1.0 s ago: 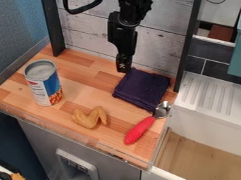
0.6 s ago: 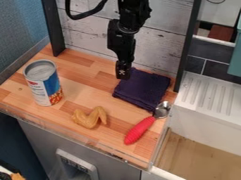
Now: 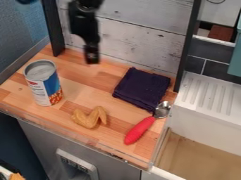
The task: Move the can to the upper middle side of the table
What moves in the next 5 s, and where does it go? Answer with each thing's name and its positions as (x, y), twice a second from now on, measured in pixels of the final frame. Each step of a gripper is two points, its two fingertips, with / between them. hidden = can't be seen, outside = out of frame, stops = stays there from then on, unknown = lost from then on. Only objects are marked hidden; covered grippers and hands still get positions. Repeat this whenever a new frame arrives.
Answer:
blue and white can: (44, 83) (44, 83) (44, 83) (44, 83) (44, 83) (48, 81) (62, 76) (83, 69) (99, 62) (107, 62) (110, 63)
black robot gripper: (92, 64)/(94, 62) (49, 57)/(52, 55) (20, 70)/(23, 67) (9, 85)/(13, 82) (17, 92)/(20, 89) (28, 91)/(31, 89) (48, 88)/(50, 86) (71, 81)/(73, 78) (87, 73)/(89, 70) (96, 72)/(98, 69) (95, 64)/(97, 61)

